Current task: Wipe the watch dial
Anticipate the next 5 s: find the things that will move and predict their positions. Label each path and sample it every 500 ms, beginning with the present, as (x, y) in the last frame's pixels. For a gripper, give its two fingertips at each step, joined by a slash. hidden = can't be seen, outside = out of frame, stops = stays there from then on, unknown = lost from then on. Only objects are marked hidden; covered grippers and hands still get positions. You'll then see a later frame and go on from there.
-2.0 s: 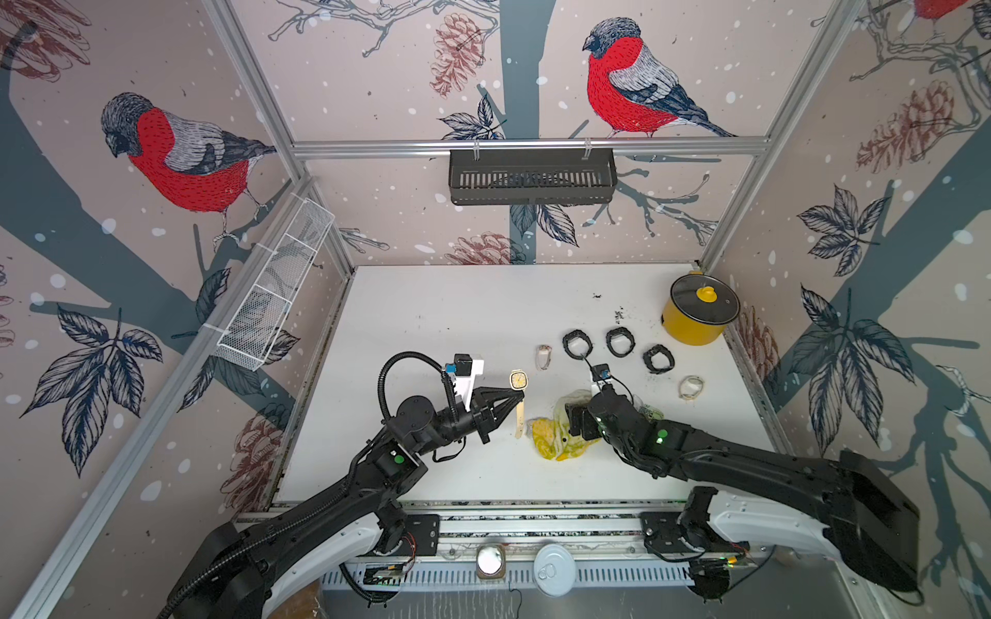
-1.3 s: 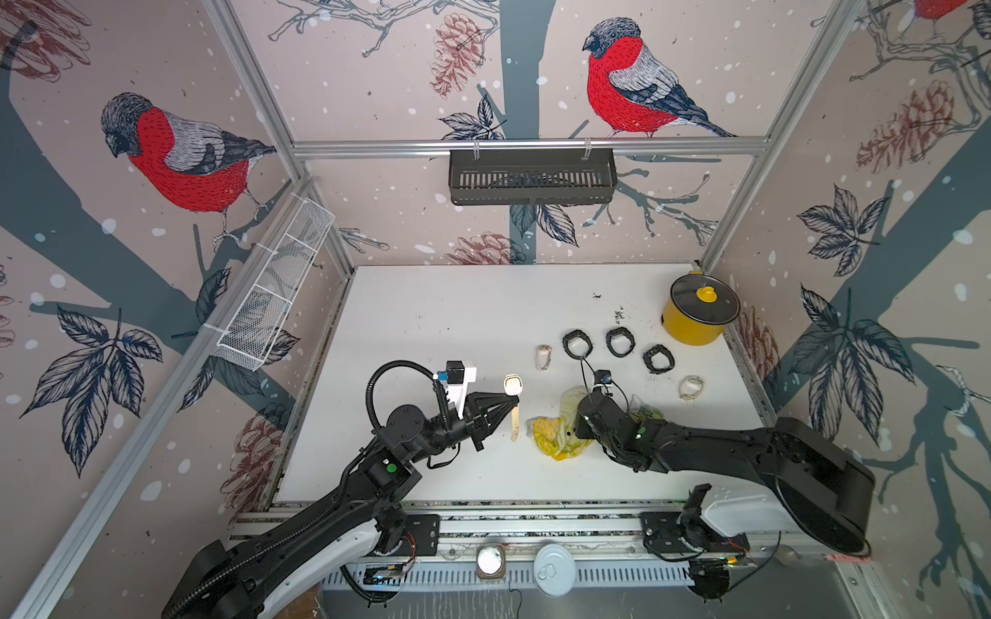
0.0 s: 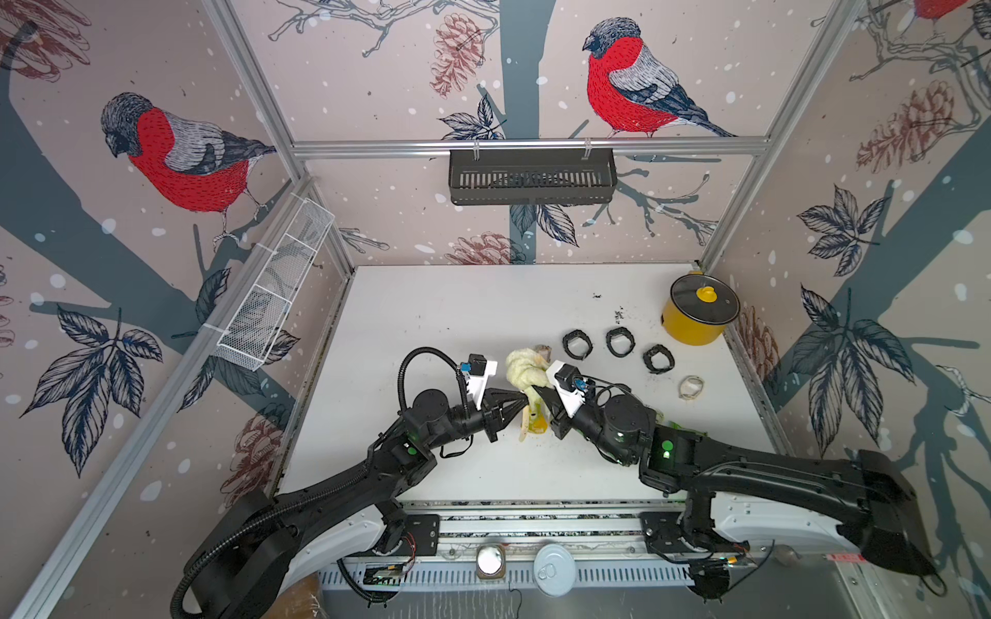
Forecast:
yellow cloth: (530, 385) (524, 388) (525, 395) (557, 390) (528, 384) (515, 389) (531, 392) (546, 388) (530, 394) (525, 401) (567, 412)
robot's left gripper: (530, 396)/(531, 397) (526, 398)/(527, 399) (522, 400)/(523, 401) (522, 391)/(523, 392) (525, 394)/(526, 395) (523, 399)/(524, 400) (519, 394)/(520, 395) (518, 394)/(519, 396) (520, 395)/(520, 396) (515, 398)/(516, 399) (510, 398)/(511, 400)
robot's right gripper: (532, 382)/(535, 378) (525, 385)/(529, 381) (531, 387)/(534, 384) (564, 381)/(568, 378) (531, 374)/(534, 370) (519, 389)/(523, 385) (539, 390)/(543, 386) (555, 367)/(559, 363) (514, 382)/(518, 377) (532, 388)/(536, 384) (574, 402)/(578, 400)

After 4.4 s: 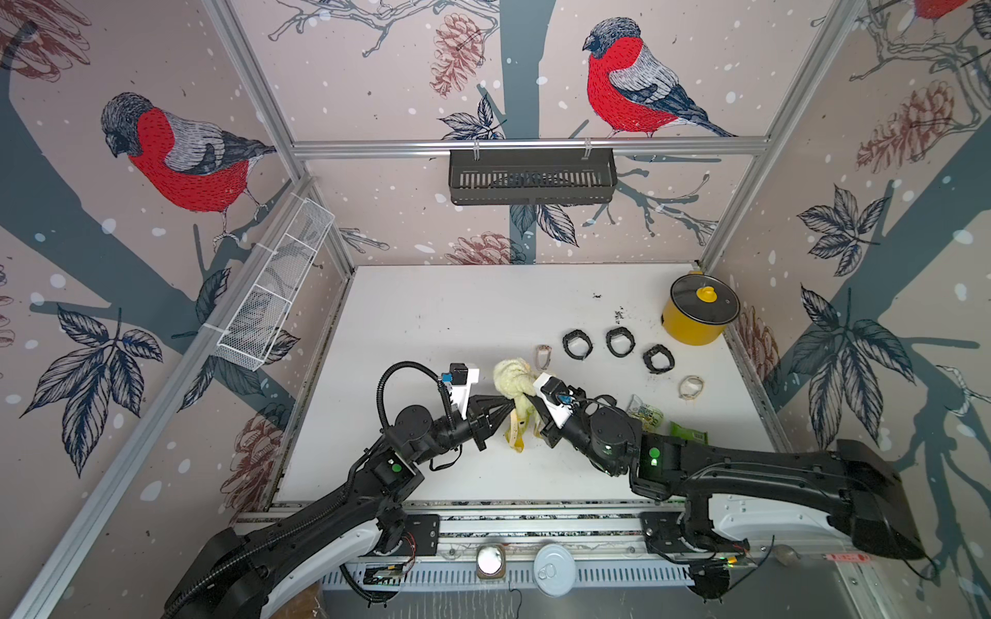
beige wristwatch: (509, 410) (508, 408) (504, 409) (506, 390) (505, 374) (506, 368) (509, 371) (504, 371) (498, 371) (491, 371) (486, 370)
yellow cloth: (517, 399) (558, 410) (567, 420) stops
robot's left gripper: (516, 399)/(517, 400) (511, 397)/(512, 398) (508, 407)/(509, 409) (513, 380)/(514, 381) (503, 360)/(505, 361) (511, 354)/(513, 354) (512, 357)/(513, 358) (501, 359)/(508, 359) (488, 356)/(501, 357) (482, 364)/(495, 364) (472, 365)/(489, 365)
robot's right gripper: (525, 389)/(529, 385) (572, 392)/(576, 390) (578, 420)/(587, 416) (563, 399)/(596, 391) (588, 380)/(622, 374) (590, 387)/(621, 380) (593, 391)/(624, 384) (593, 391)/(624, 385) (597, 387)/(636, 383) (602, 381)/(642, 378) (600, 379)/(640, 375)

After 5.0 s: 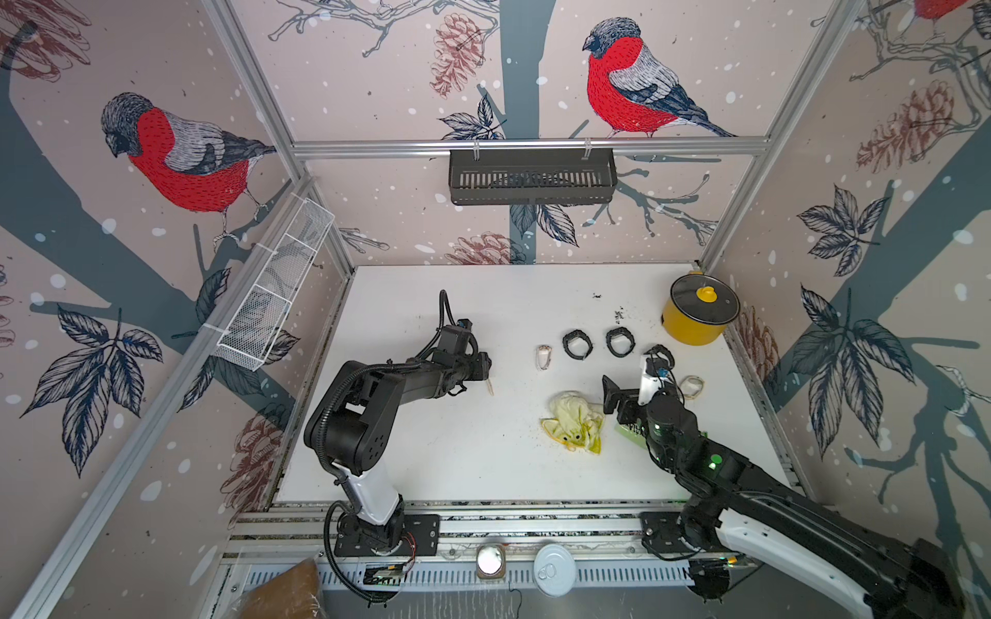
beige wristwatch: (486, 370) (489, 370) (492, 371) (498, 371) (501, 371) (503, 373) (505, 371) (507, 370) (509, 370) (506, 371) (497, 381)
robot's left gripper: (472, 365)/(490, 365) (475, 367)/(488, 367) (485, 372)/(496, 371) (485, 372)/(497, 371) (462, 384)/(477, 381) (423, 373)/(442, 365) (423, 382)/(442, 374) (423, 383)/(442, 375) (422, 384)/(441, 376) (422, 382)/(441, 374) (432, 379)/(450, 372)
robot's right gripper: (604, 378)/(644, 375) (522, 409)/(537, 393) (495, 384)/(510, 372) (502, 376)/(503, 376) (503, 376)/(508, 373) (500, 385)/(510, 376) (483, 369)/(495, 361) (487, 369)/(500, 360) (494, 365)/(507, 358) (498, 361)/(502, 359) (485, 378)/(488, 377)

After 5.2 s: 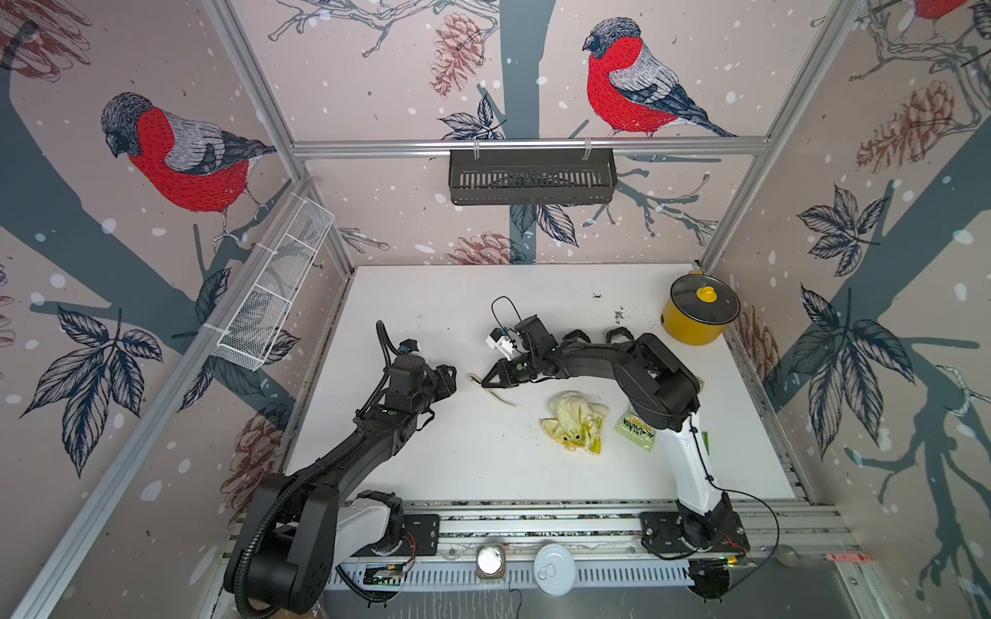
robot's left gripper: (437, 377)/(455, 370) (460, 381)/(474, 375) (474, 375)/(485, 370) (478, 372)/(487, 368) (481, 367)/(489, 363) (487, 363)/(495, 359) (487, 357)/(497, 353) (437, 346)/(466, 342) (383, 379)/(424, 374) (388, 358)/(427, 353) (383, 355)/(422, 350)
robot's right gripper: (481, 385)/(483, 385) (483, 383)/(485, 383) (484, 381)/(486, 382) (482, 381)/(486, 382) (487, 372)/(493, 374) (498, 360)/(504, 361) (530, 331)/(543, 330) (610, 333)/(650, 330) (658, 368)/(699, 375) (655, 357)/(695, 362) (661, 339)/(701, 347)

